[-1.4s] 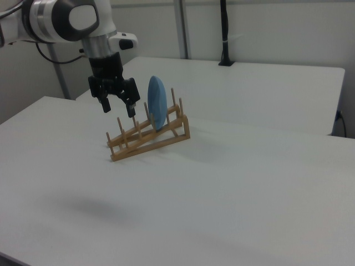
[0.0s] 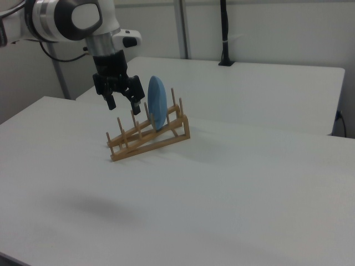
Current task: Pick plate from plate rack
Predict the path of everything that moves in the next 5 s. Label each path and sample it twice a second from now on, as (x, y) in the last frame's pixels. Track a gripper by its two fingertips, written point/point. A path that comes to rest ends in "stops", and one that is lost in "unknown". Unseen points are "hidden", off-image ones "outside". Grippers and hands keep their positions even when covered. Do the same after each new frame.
blue plate: (158, 103) (158, 103) (158, 103) (158, 103) (158, 103) (158, 103) (158, 103) (157, 101) (156, 98) (155, 95) (151, 97)
gripper: (138, 113)/(115, 109) (146, 109)/(124, 105) (158, 107)/(137, 104) (166, 94)/(146, 92) (171, 97)/(157, 96) (172, 100)/(162, 99) (169, 98)/(162, 98) (166, 96)/(158, 96) (166, 96)/(159, 95) (166, 95)/(165, 95) (170, 83)/(169, 83)

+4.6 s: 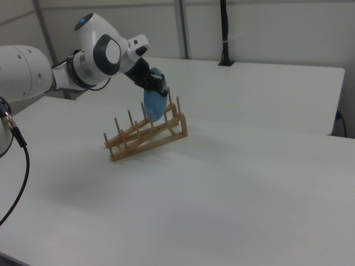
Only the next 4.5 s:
blue plate: (155, 95) (150, 98) (145, 100) (134, 114) (119, 144) (110, 176) (107, 193) (106, 202) (106, 205) (106, 205)
gripper: (167, 95)/(165, 95) (170, 80)/(169, 80) (167, 88)/(166, 88) (156, 109)/(155, 109) (141, 144)/(139, 144) (139, 172)/(138, 172) (142, 189)/(141, 189) (145, 195)/(134, 195) (152, 150)/(124, 152) (135, 117)/(112, 115)

